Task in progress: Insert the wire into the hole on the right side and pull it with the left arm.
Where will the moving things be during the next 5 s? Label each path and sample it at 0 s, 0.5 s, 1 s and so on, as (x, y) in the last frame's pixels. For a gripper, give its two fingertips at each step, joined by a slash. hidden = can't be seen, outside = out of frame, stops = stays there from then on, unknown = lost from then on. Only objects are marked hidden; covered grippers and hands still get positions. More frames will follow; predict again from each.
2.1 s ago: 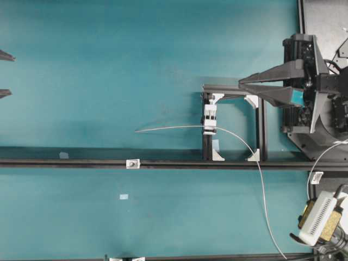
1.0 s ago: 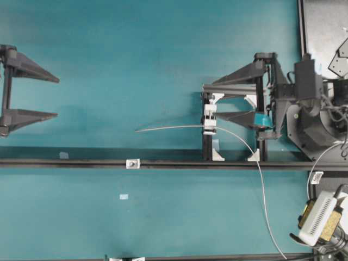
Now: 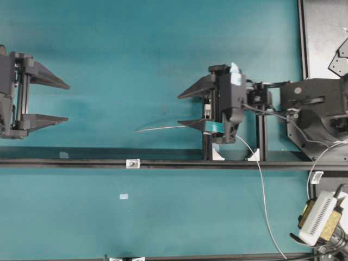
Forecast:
thin white wire: (247, 145) (247, 145) (247, 145) (247, 145) (247, 145) (246, 145) (246, 144) (243, 145) (230, 156) (233, 157) (239, 160)
robot's left gripper: (68, 88)/(67, 121) (73, 88)/(73, 121) (75, 88)/(74, 121) (75, 87)/(75, 119) (75, 86)/(75, 118) (75, 86)/(75, 118) (75, 86)/(75, 118) (78, 85)/(78, 118) (83, 83)/(84, 117) (88, 84)/(88, 117) (89, 97)/(86, 132)
robot's right gripper: (182, 124)/(183, 96) (172, 127)/(173, 100) (164, 128)/(166, 102) (161, 131)/(163, 105) (160, 131)/(162, 105) (161, 120)/(161, 116) (161, 119)/(161, 118) (161, 115)/(161, 114) (165, 109)/(165, 109) (174, 109)/(174, 108) (181, 111)/(181, 111)

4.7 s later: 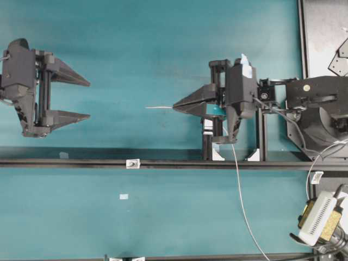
thin white wire: (235, 158) (241, 162) (243, 164) (243, 168) (239, 172) (235, 177) (232, 180) (228, 179) (225, 179) stops
robot's left gripper: (89, 85)/(89, 119) (88, 102)/(84, 138) (87, 109)/(82, 144) (91, 118)/(86, 152) (96, 138)/(88, 172) (100, 139)/(92, 172) (106, 135)/(99, 167) (112, 137)/(105, 169) stops
robot's right gripper: (179, 108)/(179, 107) (184, 119)/(184, 118) (186, 130)/(186, 129) (182, 145)/(182, 144) (179, 164)/(179, 163) (176, 166)/(176, 165) (176, 167)/(176, 166) (175, 165)/(175, 164) (173, 165)/(174, 164) (172, 166)/(172, 165) (170, 166)/(170, 165)

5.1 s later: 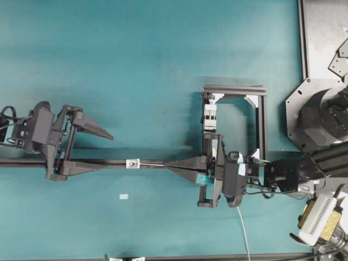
thin white wire: (222, 179) (218, 178) (207, 182) (200, 184) (196, 184) (195, 184) (195, 184) (196, 184) (196, 184) (192, 186) (188, 188)
robot's left gripper: (112, 137)/(106, 168) (113, 137)/(107, 169) (113, 137)/(107, 169) (114, 138)/(108, 169) (116, 138)/(109, 170) (118, 140)/(113, 171) (123, 142)/(118, 173) (120, 157)/(120, 160) (119, 160)/(119, 160) (119, 163)/(119, 163) (118, 165)/(118, 165)
robot's right gripper: (170, 166)/(170, 165) (165, 164)/(166, 163) (157, 162)/(157, 161) (149, 163)/(149, 162) (145, 164)/(145, 163) (144, 164)/(144, 163) (144, 164)/(144, 163) (144, 164)/(144, 163) (144, 164)/(144, 163) (143, 166)/(143, 165) (140, 184)/(143, 152)

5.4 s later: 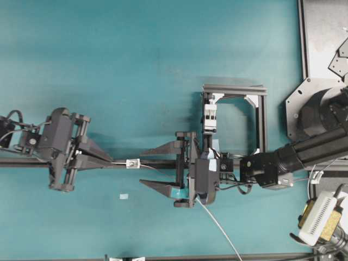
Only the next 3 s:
thin white wire: (185, 190) (175, 184) (166, 178) (160, 175) (157, 172) stops
robot's left gripper: (113, 164)/(113, 164) (93, 159)/(93, 159) (72, 161)/(72, 161) (52, 160)/(52, 160) (44, 159)/(44, 159) (47, 146)/(39, 172) (53, 126)/(44, 164)

